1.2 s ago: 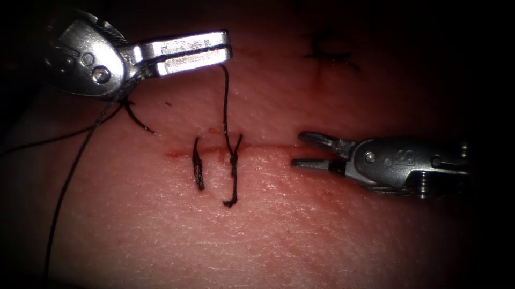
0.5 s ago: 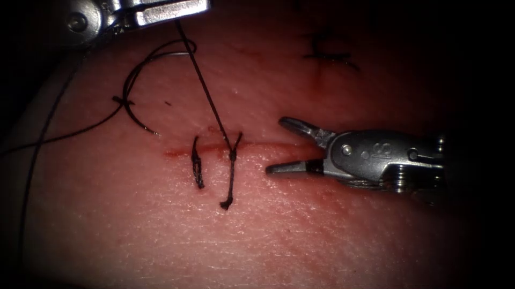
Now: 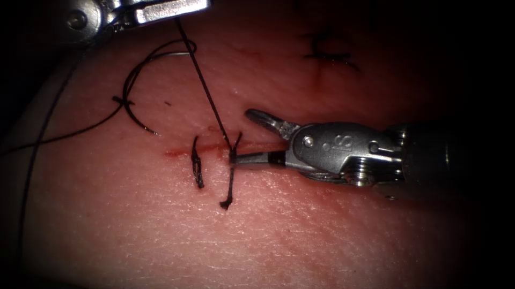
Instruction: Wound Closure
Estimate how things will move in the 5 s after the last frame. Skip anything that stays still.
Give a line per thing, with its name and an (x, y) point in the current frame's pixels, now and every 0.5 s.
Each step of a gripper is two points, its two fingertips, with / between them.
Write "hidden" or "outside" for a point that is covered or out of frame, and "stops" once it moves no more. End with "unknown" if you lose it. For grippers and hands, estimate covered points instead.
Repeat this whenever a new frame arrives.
black suture thread: (89, 49) (89, 49) (89, 49) (88, 49) (85, 52) (84, 67) (89, 85) hidden hidden (454, 232) (456, 220)
left gripper: (208, 0)/(210, 3) (208, 0)/(210, 3) (208, 0)/(210, 3) (207, 0)/(209, 4) (203, 0)/(206, 6) (205, 7)/(208, 18) (253, 68)/(255, 81) (358, 191)/(354, 197) (433, 288)/(425, 288) (410, 280)/(409, 288) (393, 263)/(402, 288)
right gripper: (246, 112)/(232, 160) (211, 107)/(194, 156) (196, 105)/(179, 151) (185, 111)/(170, 148) (181, 123)/(176, 137) (226, 116)/(218, 136) (319, 99)/(307, 142) (389, 99)/(387, 141) (451, 93)/(451, 132) (455, 85)/(452, 125) (441, 90)/(451, 139)

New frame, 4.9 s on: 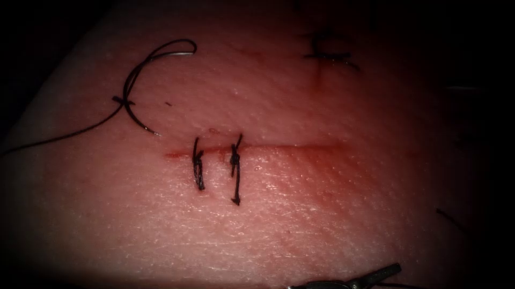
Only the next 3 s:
left gripper: (398, 267)/(406, 288) (346, 258)/(357, 288) (296, 248)/(309, 288) (270, 226)/(282, 279) (253, 202)/(262, 262) (246, 189)/(252, 246) (253, 190)/(256, 235)
right gripper: (447, 88)/(455, 138) (425, 93)/(437, 140) (410, 71)/(410, 112) (390, 60)/(382, 99) (367, 66)/(358, 111) (352, 73)/(343, 120) (350, 80)/(341, 124)

